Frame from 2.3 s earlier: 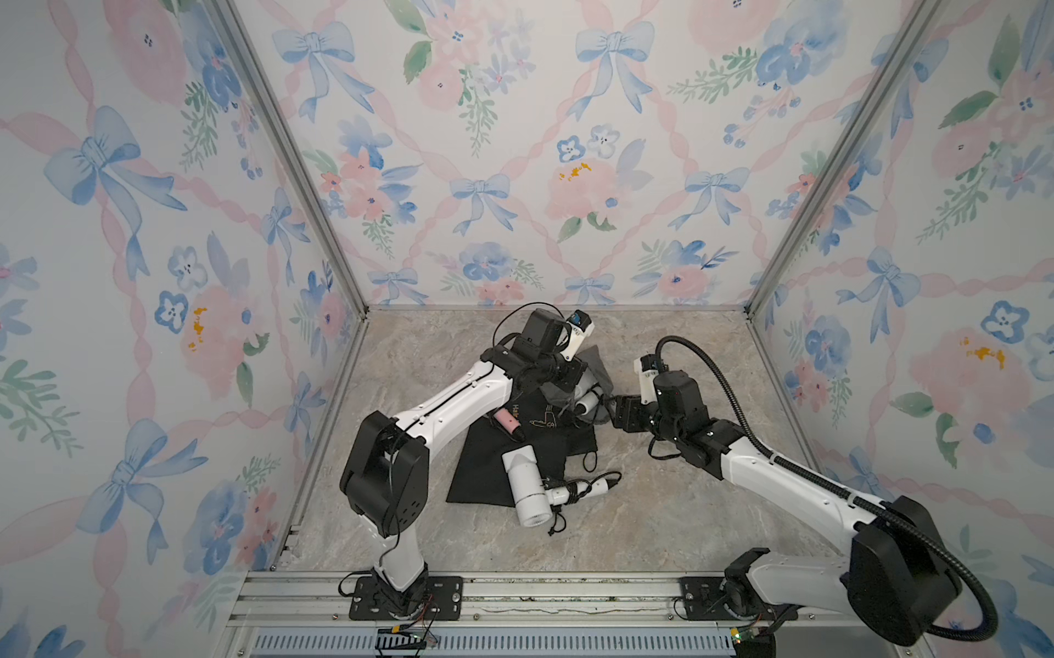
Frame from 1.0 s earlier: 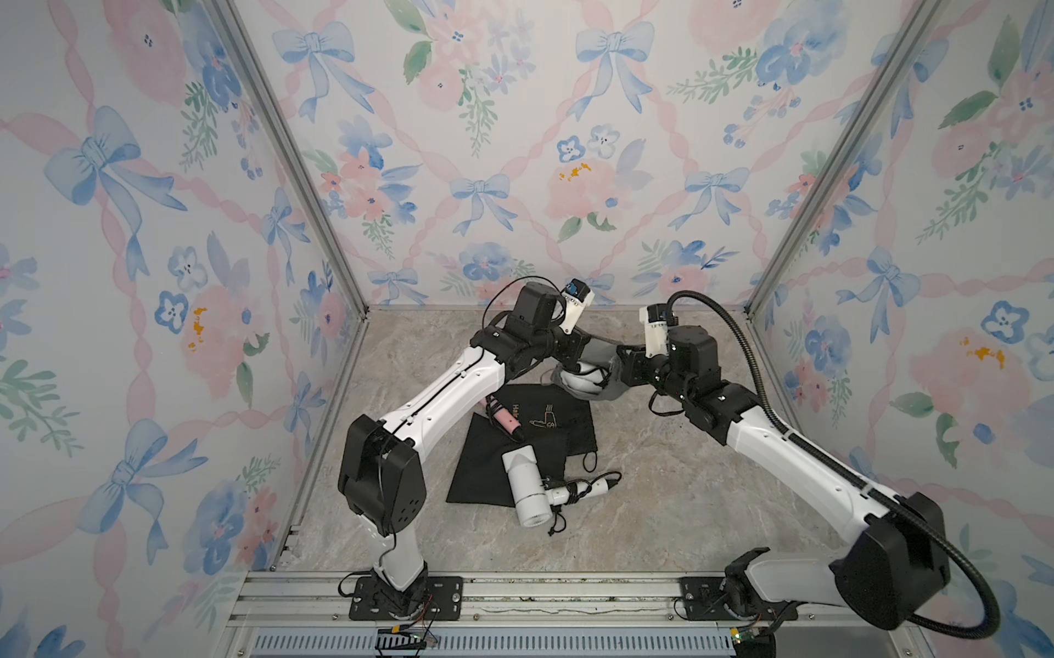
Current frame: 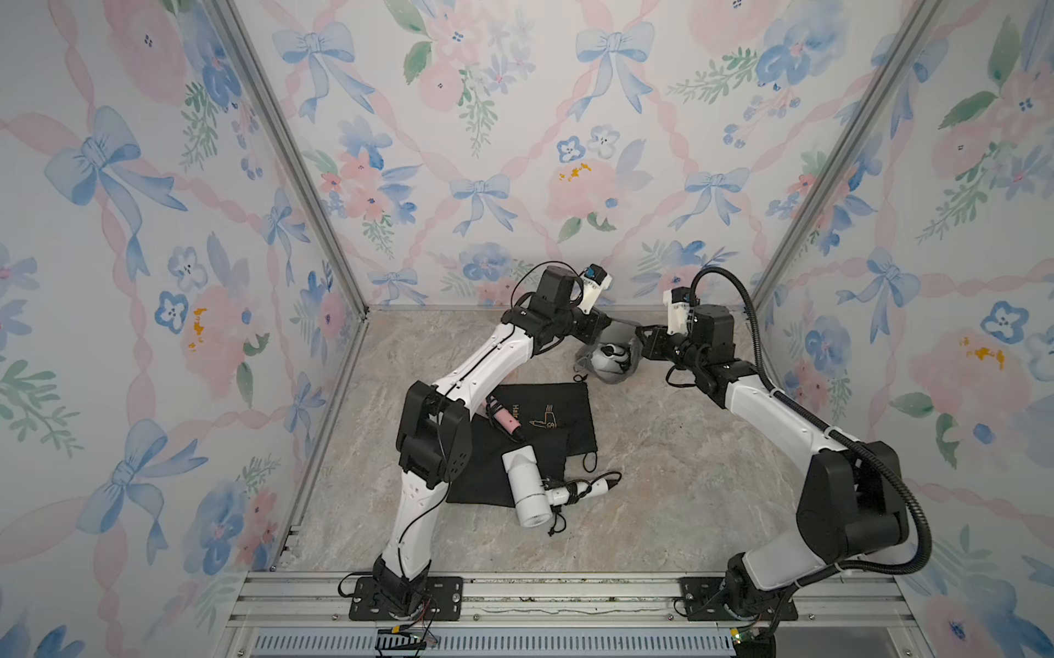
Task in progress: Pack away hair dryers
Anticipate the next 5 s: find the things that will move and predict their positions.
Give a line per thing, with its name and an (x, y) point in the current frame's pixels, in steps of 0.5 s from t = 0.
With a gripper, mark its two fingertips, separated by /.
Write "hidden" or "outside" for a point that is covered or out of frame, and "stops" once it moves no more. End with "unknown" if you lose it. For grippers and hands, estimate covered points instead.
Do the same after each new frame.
grey drawstring bag: (611, 352) (614, 379) (616, 400) (616, 402) (617, 404) (621, 407) stops
left gripper: (609, 321)/(606, 327) (607, 361)/(601, 371) (604, 390)/(596, 403) (600, 374)/(596, 389) (601, 359)/(599, 374) (618, 346)/(615, 359) (597, 363)/(593, 375) (573, 387)/(567, 399) (585, 398)/(577, 412) (580, 412)/(571, 423) (583, 409)/(577, 416)
right gripper: (637, 332)/(637, 339) (635, 381)/(636, 391) (632, 417)/(634, 430) (632, 404)/(635, 416) (633, 395)/(636, 407) (636, 403)/(640, 418) (637, 423)/(641, 441) (638, 444)/(644, 465) (646, 449)/(652, 474) stops

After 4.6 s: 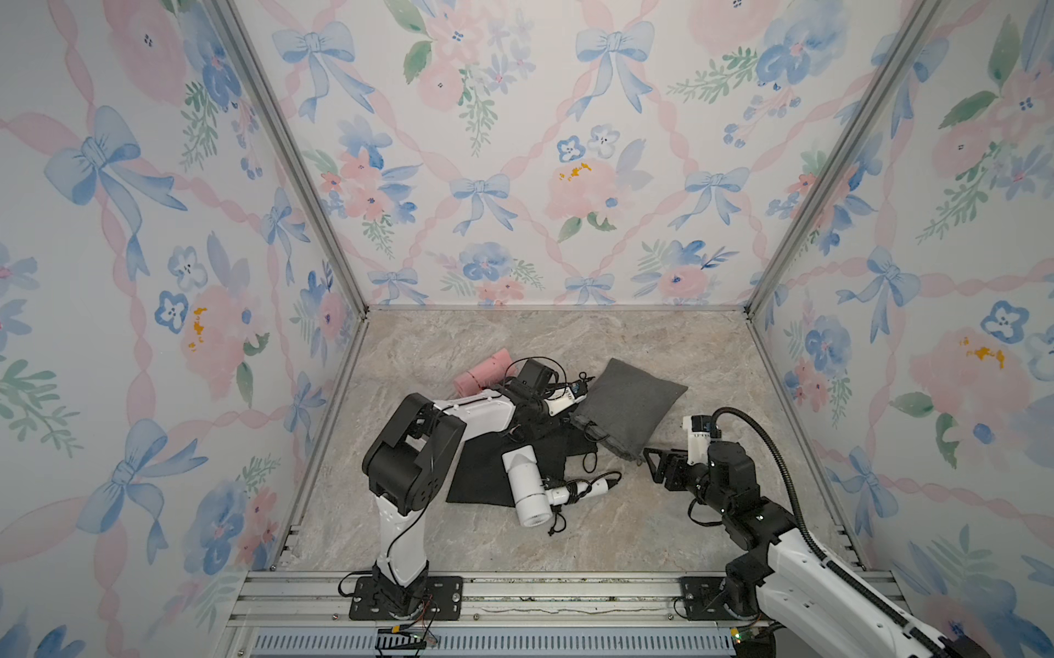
grey drawstring bag: (627, 406) (627, 406) (630, 404) (632, 402) (634, 398) (637, 394) (639, 390) (649, 380) (641, 379) (635, 379) (646, 378)
left gripper: (580, 413)/(571, 423) (584, 407)/(578, 415) (587, 394)/(584, 400) (587, 382)/(583, 387) (581, 376)/(578, 381) (575, 370)/(571, 375) (568, 365)/(565, 370) (557, 341)/(554, 345) (555, 318)/(553, 323) (557, 297)/(555, 302) (560, 286)/(559, 291)
right gripper: (646, 451)/(652, 475) (647, 449)/(654, 475) (645, 457)/(653, 481) (629, 456)/(638, 475) (638, 448)/(643, 463) (652, 438)/(655, 449) (667, 428)/(667, 436) (696, 400)/(694, 407) (713, 364)/(711, 369) (726, 328)/(724, 333) (733, 311)/(731, 316)

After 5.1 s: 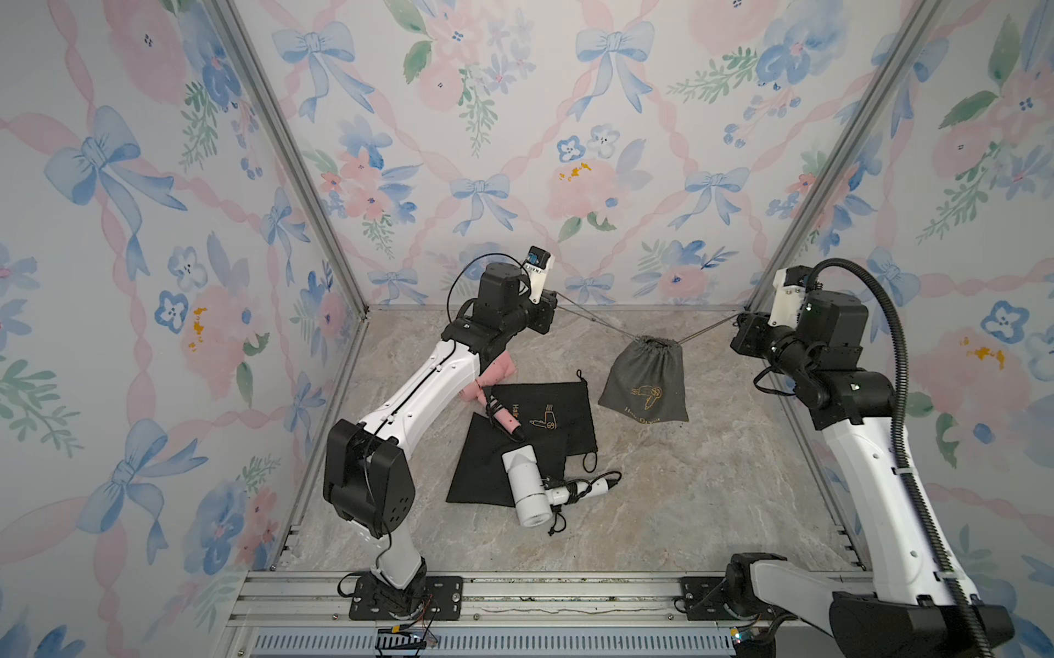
grey drawstring bag: (646, 382) (647, 390) (651, 398) (627, 376) (628, 360) (623, 356) (654, 325) (643, 314) (649, 339) (647, 354) (644, 365)
left gripper: (557, 293)/(555, 298) (560, 317)/(558, 322) (563, 362)/(562, 367) (528, 313)/(526, 317) (508, 307)/(507, 312) (506, 292)/(504, 297) (544, 254)/(542, 259) (564, 258)/(563, 263) (570, 298)/(568, 303) (569, 321)/(568, 326) (587, 343)/(585, 348)
right gripper: (738, 314)/(736, 319) (725, 339)/(723, 344) (746, 360)/(744, 365) (763, 331)/(761, 336) (759, 329)/(757, 333) (750, 316)/(749, 321) (759, 269)/(758, 274) (746, 254)/(745, 259) (733, 305)/(731, 310) (720, 325)/(719, 330) (709, 347)/(707, 352)

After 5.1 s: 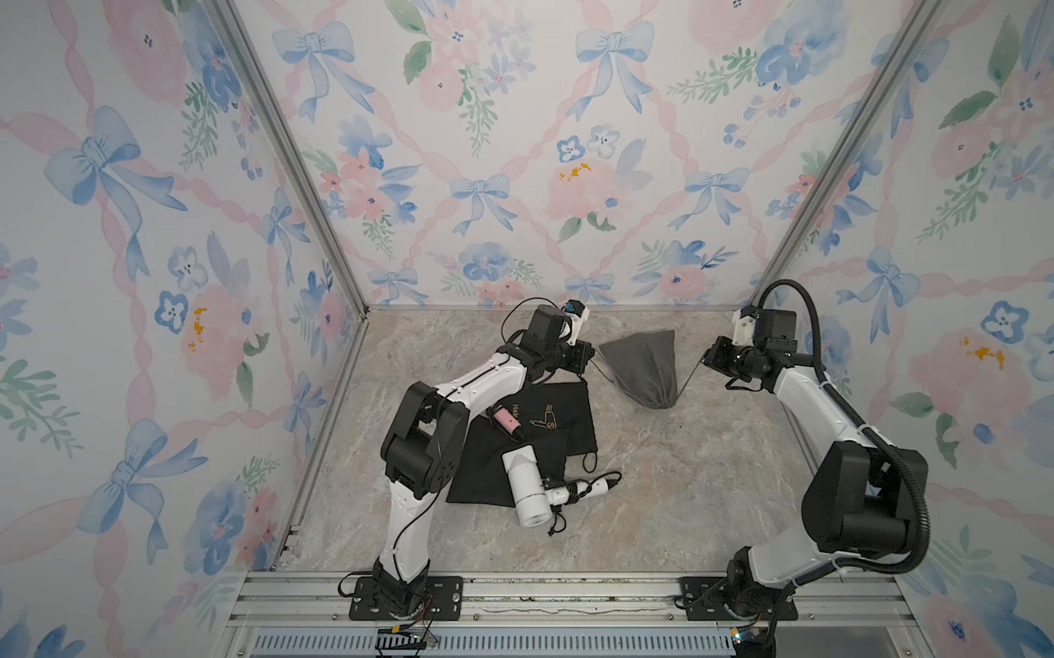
white hair dryer: (543, 489) (543, 489) (543, 489) (543, 489) (543, 489) (544, 488) (547, 483) (547, 472) (554, 425) (563, 408) (555, 413)
left gripper: (593, 349)/(591, 354) (570, 327)/(564, 344) (514, 370)/(509, 388) (501, 416)/(500, 435) (500, 419)/(499, 439) (498, 415)/(498, 435) (492, 411)/(492, 431) (489, 408)/(489, 427) (489, 406)/(491, 424) stops
right gripper: (706, 354)/(705, 359) (692, 341)/(693, 362) (598, 405)/(619, 433) (577, 479)/(597, 496) (563, 497)/(583, 514) (555, 491)/(562, 509) (557, 487)/(558, 501) (558, 479)/(555, 494) (571, 438)/(561, 448) (562, 426)/(551, 429) (549, 425)/(537, 426)

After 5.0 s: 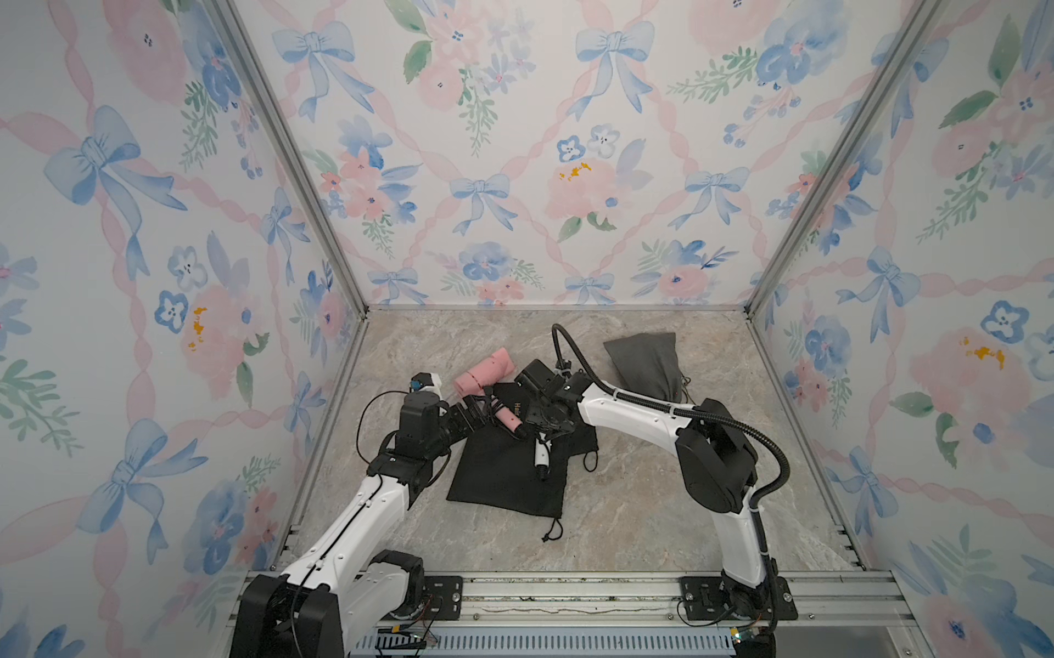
white hair dryer: (555, 413) (555, 413) (555, 414) (555, 415) (555, 415) (555, 415) (571, 392) (594, 390) (626, 398) (642, 398) (650, 404)
left gripper: (486, 401)/(487, 419) (496, 392)/(496, 411) (529, 420)/(520, 428) (552, 439)/(537, 439) (552, 434)/(535, 434) (548, 433)/(537, 433) (554, 416)/(542, 412) (569, 408)/(558, 400) (596, 408)/(588, 398) (607, 408)/(599, 396) (613, 410)/(606, 398)
right gripper: (548, 426)/(537, 426) (552, 416)/(545, 431) (597, 376)/(596, 394) (624, 355)/(626, 377) (622, 362)/(626, 383) (624, 362)/(626, 383) (640, 366)/(645, 391) (635, 370)/(652, 397) (624, 378)/(652, 405) (628, 377)/(657, 404) (634, 372)/(659, 398)

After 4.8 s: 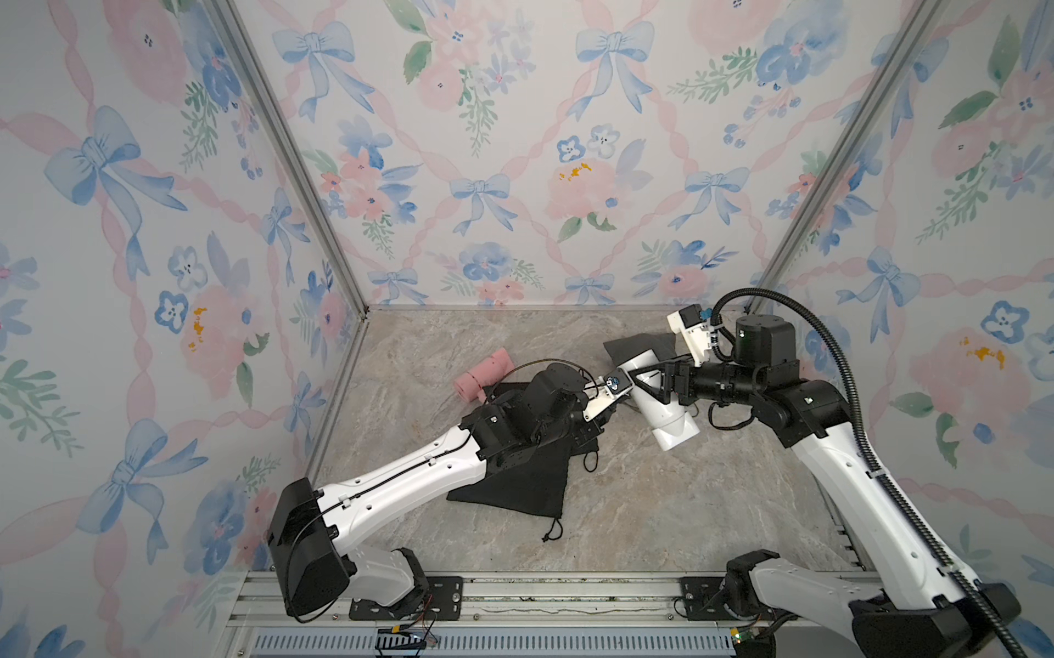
white hair dryer: (647, 403) (654, 405) (652, 393) (626, 339) (602, 315) (593, 307) (594, 309) (590, 319) (589, 324) stops
left gripper: (611, 410)/(604, 398) (616, 410)/(609, 398) (616, 396)/(609, 385) (604, 339)/(595, 332) (587, 319)/(576, 315) (570, 307)/(560, 314) (554, 300)/(546, 325) (552, 311)/(547, 336) (557, 316)/(554, 341) (561, 315)/(557, 339) (556, 324)/(551, 347)
right gripper: (632, 375)/(659, 400) (637, 368)/(659, 395) (639, 354)/(655, 382) (621, 303)/(639, 329) (602, 273)/(618, 302) (596, 264)/(611, 293) (599, 267)/(614, 295) (592, 278)/(608, 307) (588, 284)/(604, 314) stops

